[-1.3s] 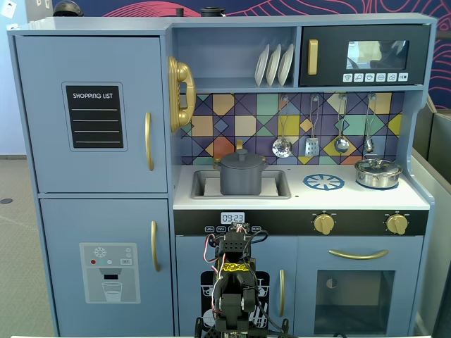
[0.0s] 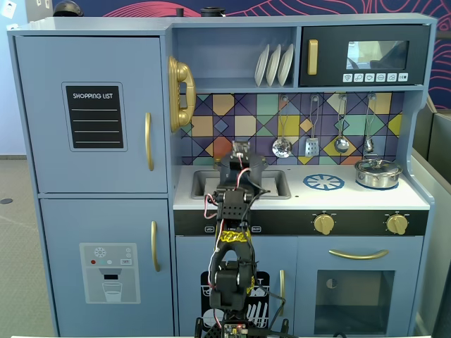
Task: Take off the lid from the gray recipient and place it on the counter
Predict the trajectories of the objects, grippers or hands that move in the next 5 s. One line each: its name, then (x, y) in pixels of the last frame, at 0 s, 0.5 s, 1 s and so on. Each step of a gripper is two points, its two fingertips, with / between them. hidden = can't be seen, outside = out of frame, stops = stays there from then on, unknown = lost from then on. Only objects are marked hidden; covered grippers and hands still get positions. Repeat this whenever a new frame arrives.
gray pot lid: (242, 159) (242, 159) (242, 159) (242, 158) (242, 158) (242, 157) (268, 165) (293, 173) (314, 182) (316, 192) (315, 192)
black robot gripper: (237, 159)/(251, 156) (236, 157)/(252, 154) (236, 155)/(253, 153) (237, 154)/(251, 152) (237, 153)/(248, 152) (238, 151)/(246, 151) (263, 160)/(271, 159) (288, 169)/(296, 167) (309, 178)/(317, 175) (313, 187)/(320, 184) (311, 187)/(320, 184)

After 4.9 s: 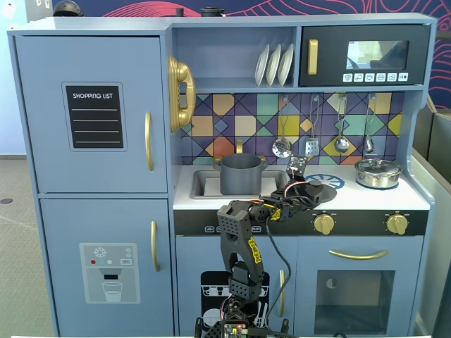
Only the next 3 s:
black robot gripper: (311, 187)/(319, 184) (310, 187)/(321, 183) (303, 175)/(318, 167) (239, 173)/(251, 168) (233, 232)/(237, 232) stops

